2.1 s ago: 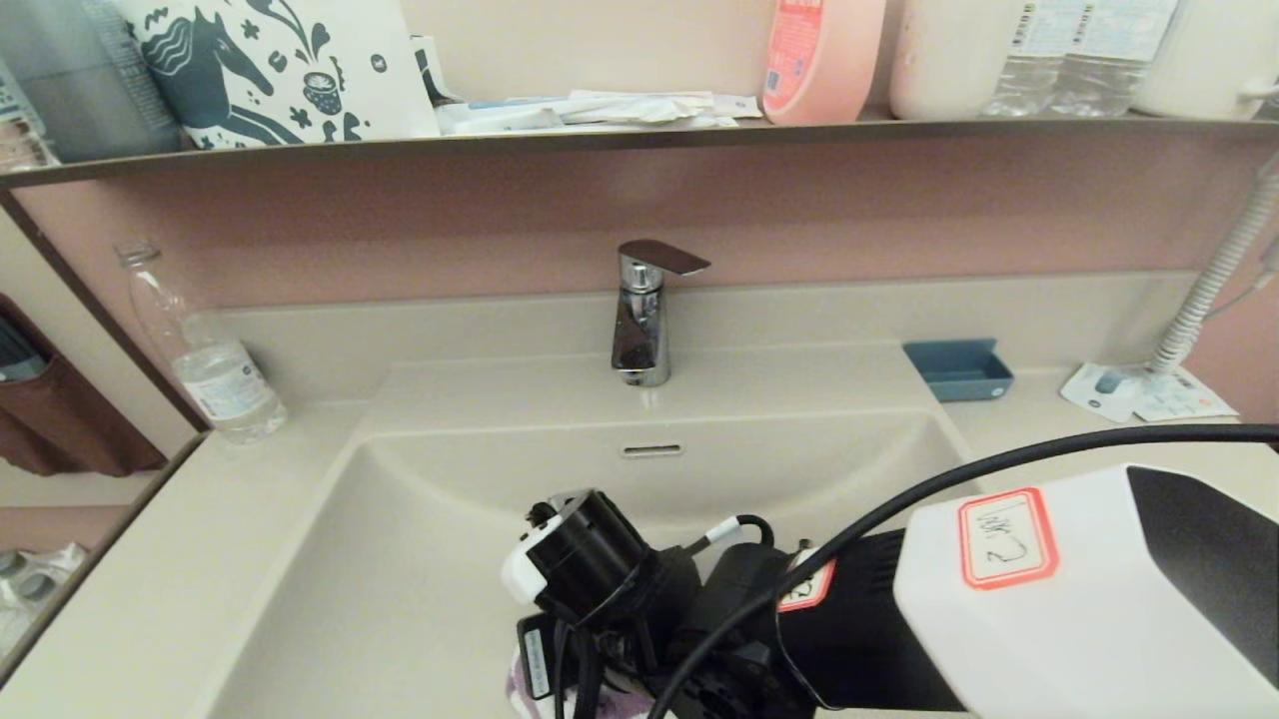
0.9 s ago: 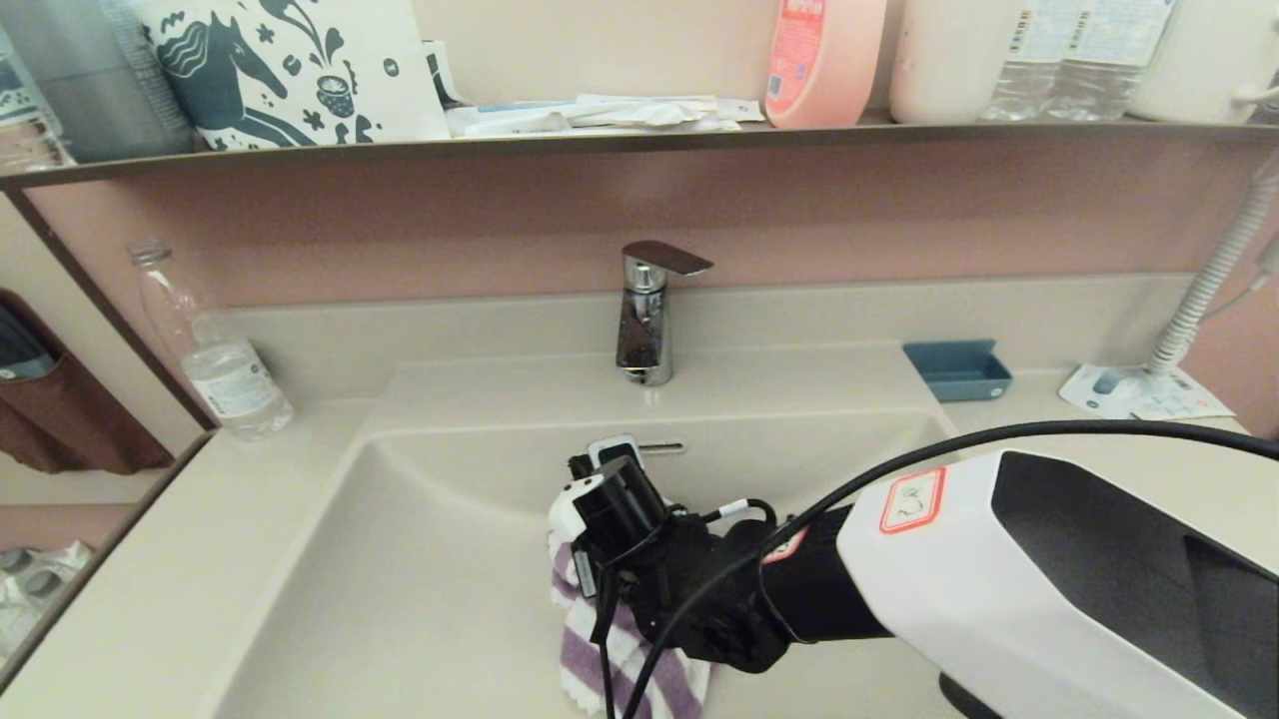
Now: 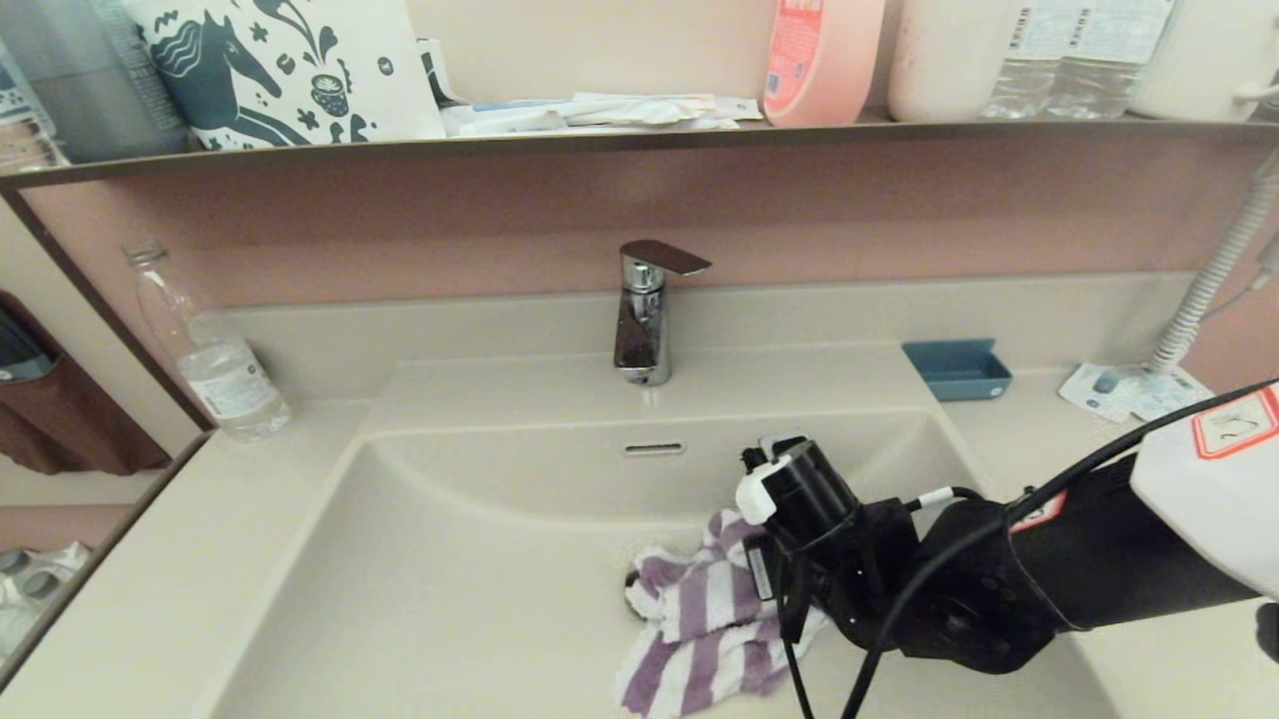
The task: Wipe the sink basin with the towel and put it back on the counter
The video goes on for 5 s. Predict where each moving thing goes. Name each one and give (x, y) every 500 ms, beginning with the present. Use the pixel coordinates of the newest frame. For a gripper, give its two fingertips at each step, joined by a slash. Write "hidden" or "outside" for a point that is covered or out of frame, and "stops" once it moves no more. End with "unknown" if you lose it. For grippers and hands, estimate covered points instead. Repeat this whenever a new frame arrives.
purple and white striped towel: (721, 613) (817, 652) (727, 672) (623, 691) (528, 706) (521, 703) (660, 701) (776, 690) (813, 674) (703, 647) (578, 596)
robot's right gripper: (786, 532)/(788, 532) (881, 603)/(883, 602) (851, 672)/(853, 671) (681, 682)/(684, 681) (535, 680)/(538, 680) (541, 677)/(544, 677) (729, 647)/(731, 647) (840, 663)/(843, 663) (877, 617)/(880, 617) (661, 560)/(663, 559) (515, 455)/(517, 454)

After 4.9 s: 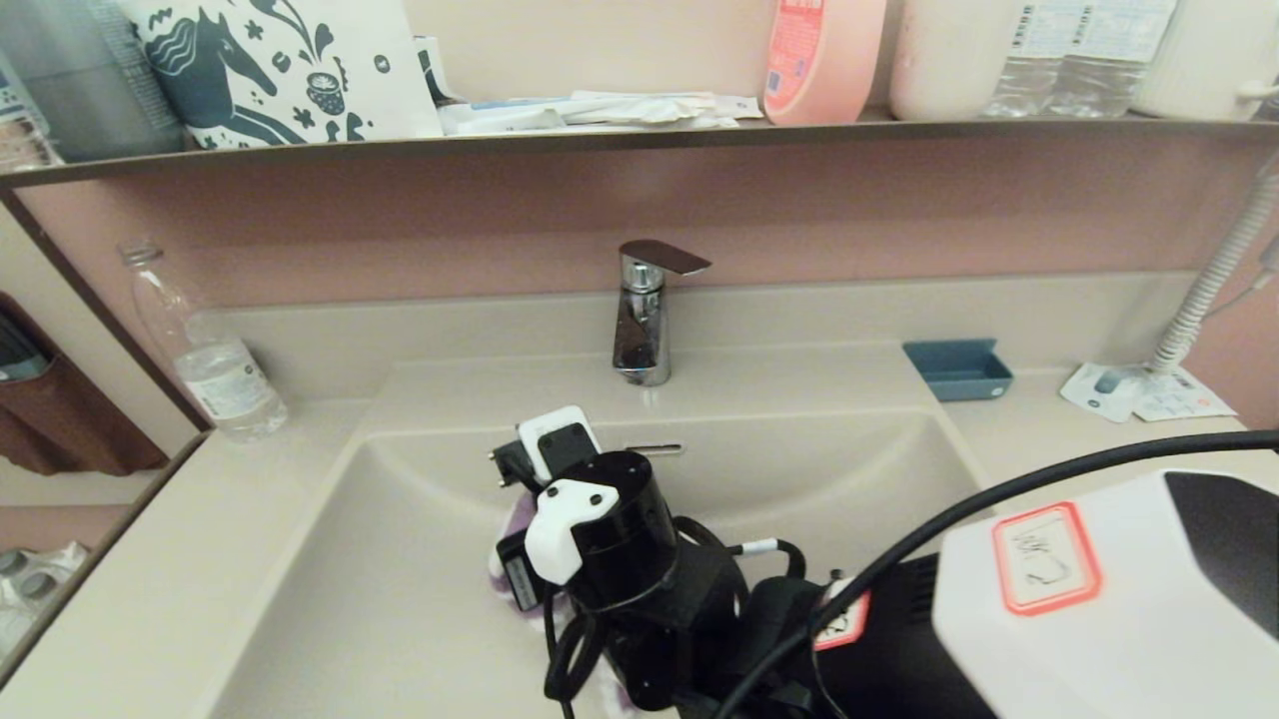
purple and white striped towel: (582, 607) (567, 564) (586, 567) (611, 564) (651, 559) (687, 558) (747, 543) (833, 515) (940, 472) (1142, 414) (1263, 399)
robot's right gripper: (539, 488)/(541, 487) (520, 436)/(522, 435) (565, 452)/(567, 451) (613, 423)/(615, 423) (663, 430)/(665, 429) (730, 433)/(732, 432) (800, 420)/(802, 419) (888, 410)/(890, 410) (996, 360)/(999, 359) (1271, 302)/(1276, 302) outside

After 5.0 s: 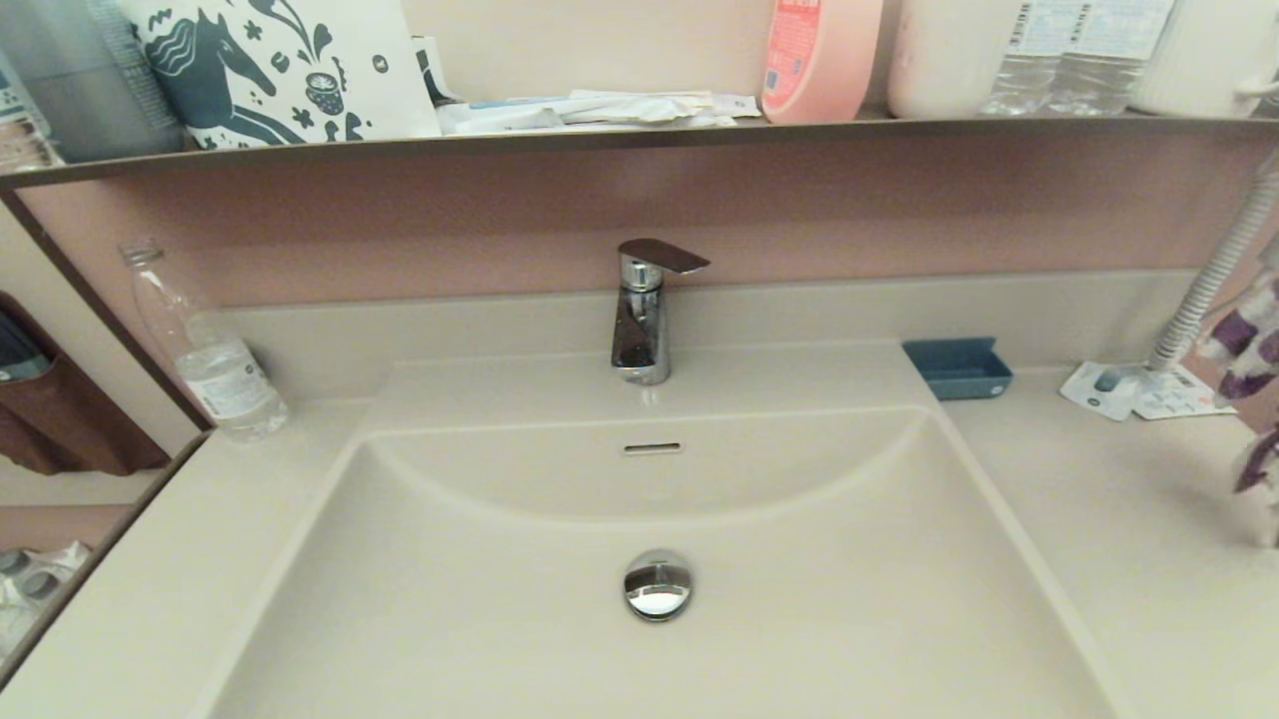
purple and white striped towel: (1263, 399) (1244, 495) (1235, 551) (1232, 552) (1229, 553) stops
robot's right gripper: outside outside outside (1254, 509)/outside outside (1267, 468)/outside (1242, 457)/outside outside outside outside outside

